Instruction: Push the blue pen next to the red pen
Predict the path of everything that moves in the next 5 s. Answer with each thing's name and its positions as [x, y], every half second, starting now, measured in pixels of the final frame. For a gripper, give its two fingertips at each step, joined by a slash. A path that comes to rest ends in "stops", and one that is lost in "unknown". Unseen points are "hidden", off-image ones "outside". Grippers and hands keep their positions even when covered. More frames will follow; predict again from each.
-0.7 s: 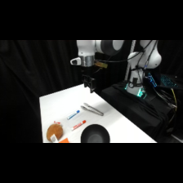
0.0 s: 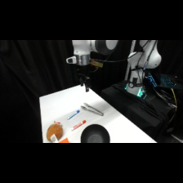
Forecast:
blue pen: [73, 115] [73, 115] [73, 115] [73, 115] [73, 115] [73, 115] [73, 115] [73, 115] [75, 117] [78, 121] [80, 123]
robot gripper: [82, 86]/[87, 91] [72, 86]/[76, 91] [67, 90]/[70, 95] [66, 97]/[69, 102] [66, 102]/[69, 105] [68, 106]/[69, 108] [70, 110]/[70, 111] [71, 113]/[72, 114] [73, 115]/[74, 116] [78, 120]/[78, 121] [80, 119]/[82, 121]

